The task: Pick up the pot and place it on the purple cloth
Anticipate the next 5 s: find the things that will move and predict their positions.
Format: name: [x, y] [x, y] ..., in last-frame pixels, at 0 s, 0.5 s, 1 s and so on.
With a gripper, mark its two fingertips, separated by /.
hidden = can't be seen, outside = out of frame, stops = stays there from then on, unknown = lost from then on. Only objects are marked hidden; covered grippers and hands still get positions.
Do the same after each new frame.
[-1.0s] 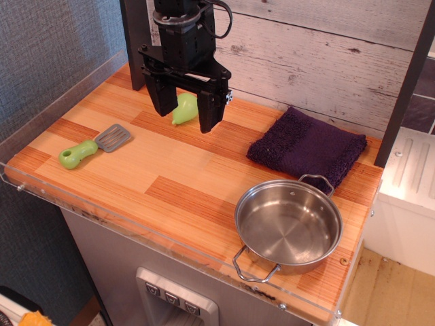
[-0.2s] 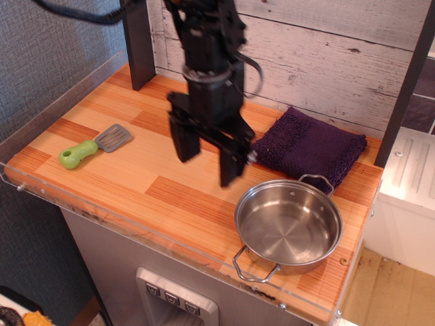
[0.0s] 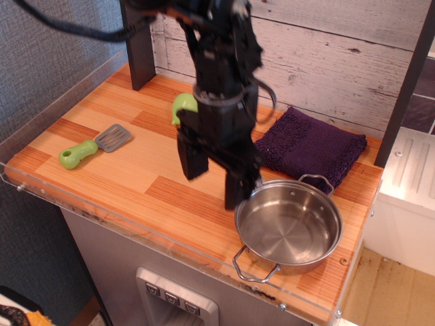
steel pot with two handles: [288, 228] [288, 228] [288, 228] [294, 237] [297, 235] [324, 169] [336, 134] [321, 134] [314, 137] stops
black robot gripper: [194, 177]/[232, 207] [214, 203]/[253, 239] [226, 212]/[264, 248] [241, 218]/[255, 230] [245, 209]/[256, 216] [270, 151]/[280, 157] [285, 121]/[294, 124] [272, 122]/[284, 126] [260, 128]/[279, 133] [225, 104]/[260, 113] [177, 70]/[220, 79]

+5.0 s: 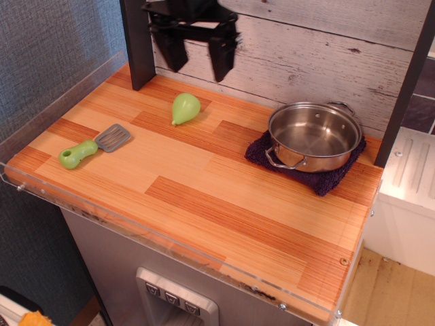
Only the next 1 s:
black robot gripper: [177, 70]/[220, 79] [149, 89]/[191, 106] [145, 103]/[184, 122]

